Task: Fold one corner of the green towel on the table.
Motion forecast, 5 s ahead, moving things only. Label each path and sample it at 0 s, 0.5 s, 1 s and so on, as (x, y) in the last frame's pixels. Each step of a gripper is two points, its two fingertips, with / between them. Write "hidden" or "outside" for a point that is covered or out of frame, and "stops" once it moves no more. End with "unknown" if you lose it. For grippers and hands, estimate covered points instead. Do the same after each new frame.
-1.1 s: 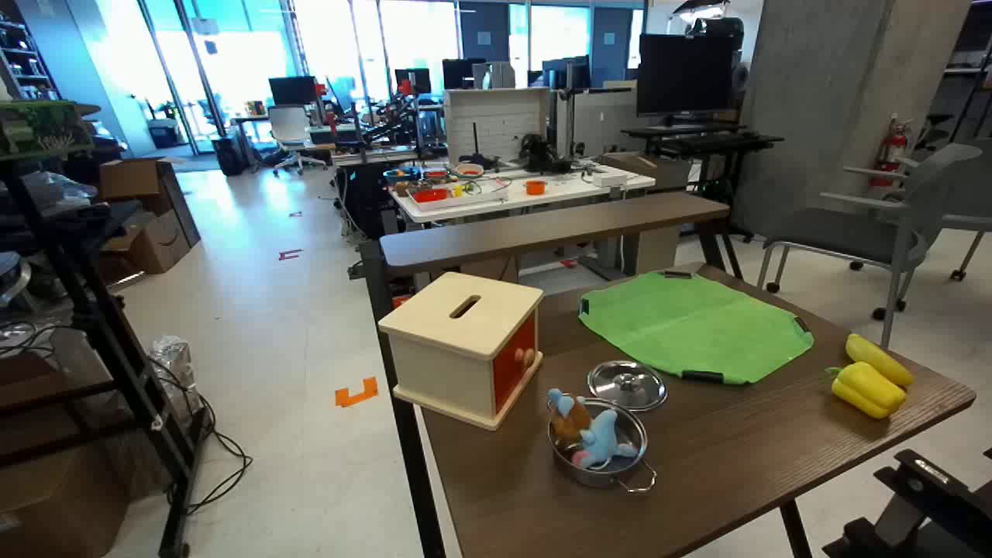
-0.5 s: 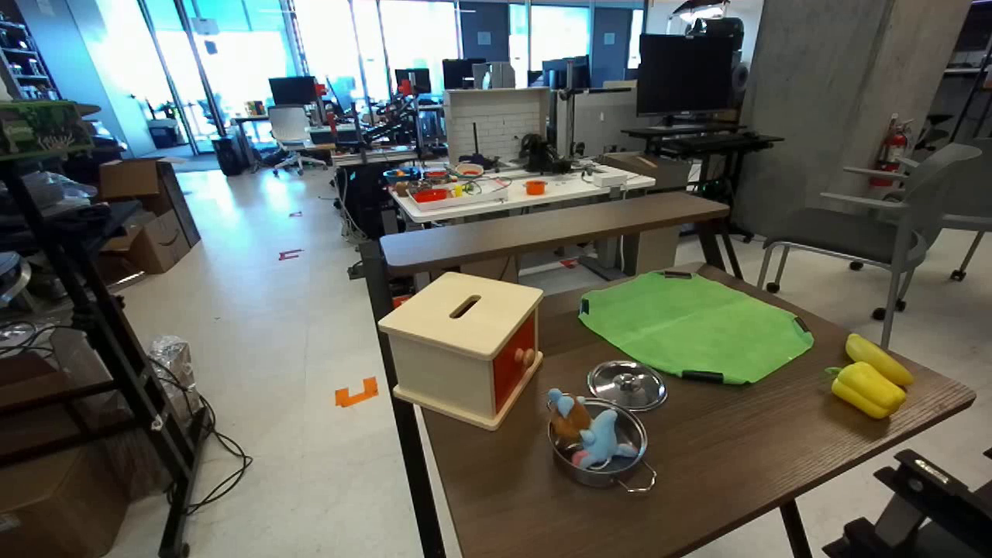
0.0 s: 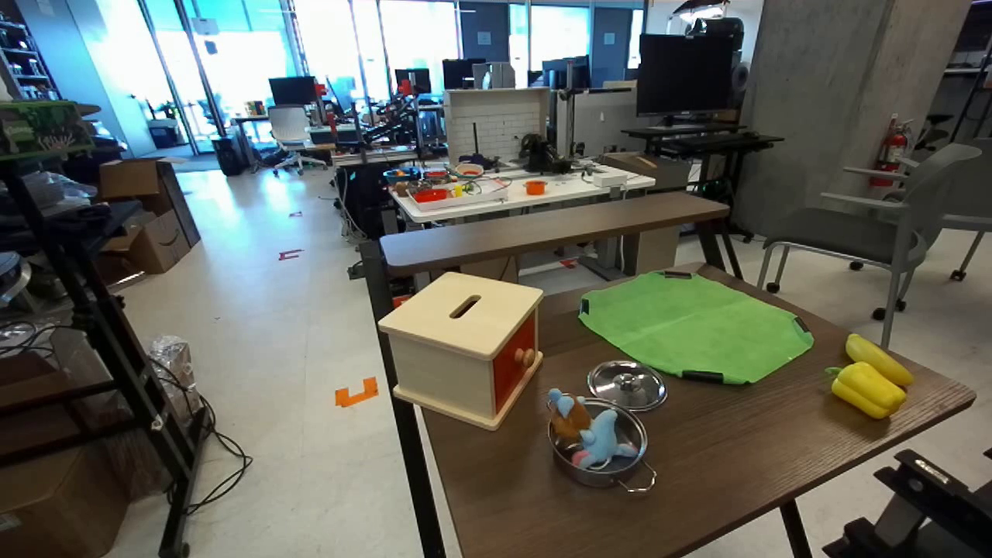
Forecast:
gripper: outside outside/(951, 48) (990, 135)/(882, 132) (915, 219)/(829, 213) (881, 273)/(804, 265) (864, 303)/(791, 293) (851, 320)/(781, 310) (823, 331)/(782, 324) (798, 324)/(794, 323) (797, 298)/(794, 298) (767, 271)/(764, 270)

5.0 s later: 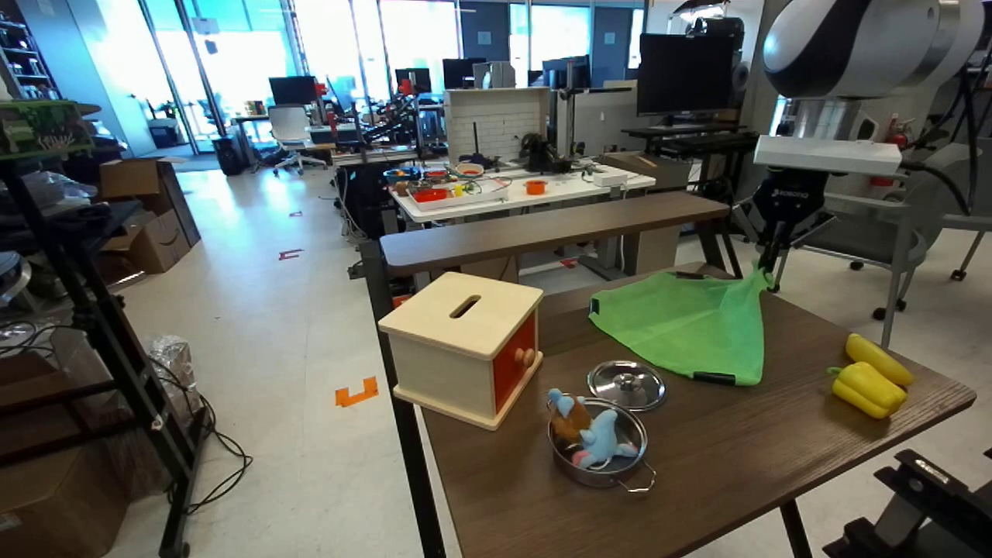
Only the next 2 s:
gripper: (767, 271)/(764, 270) (734, 284)/(731, 284) (715, 301)/(713, 301) (714, 307)/(701, 305) (730, 278)/(686, 271)

